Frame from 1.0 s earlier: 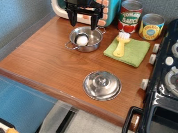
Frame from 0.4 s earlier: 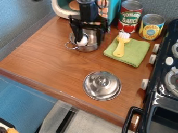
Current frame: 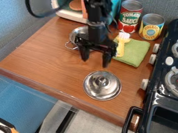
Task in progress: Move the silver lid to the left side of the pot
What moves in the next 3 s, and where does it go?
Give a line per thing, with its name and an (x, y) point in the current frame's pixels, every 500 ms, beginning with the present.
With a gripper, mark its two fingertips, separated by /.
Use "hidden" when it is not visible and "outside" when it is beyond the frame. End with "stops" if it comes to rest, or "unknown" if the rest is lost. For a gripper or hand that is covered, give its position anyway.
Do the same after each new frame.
silver lid: (102, 86) (102, 86) (102, 86) (101, 87) (88, 69) (72, 47) (56, 24)
black robot gripper: (85, 61)/(105, 67) (91, 73)/(111, 83) (94, 78)/(108, 86) (96, 81)/(105, 85) (84, 64)/(91, 67) (68, 42)/(75, 43) (52, 21)/(59, 20)

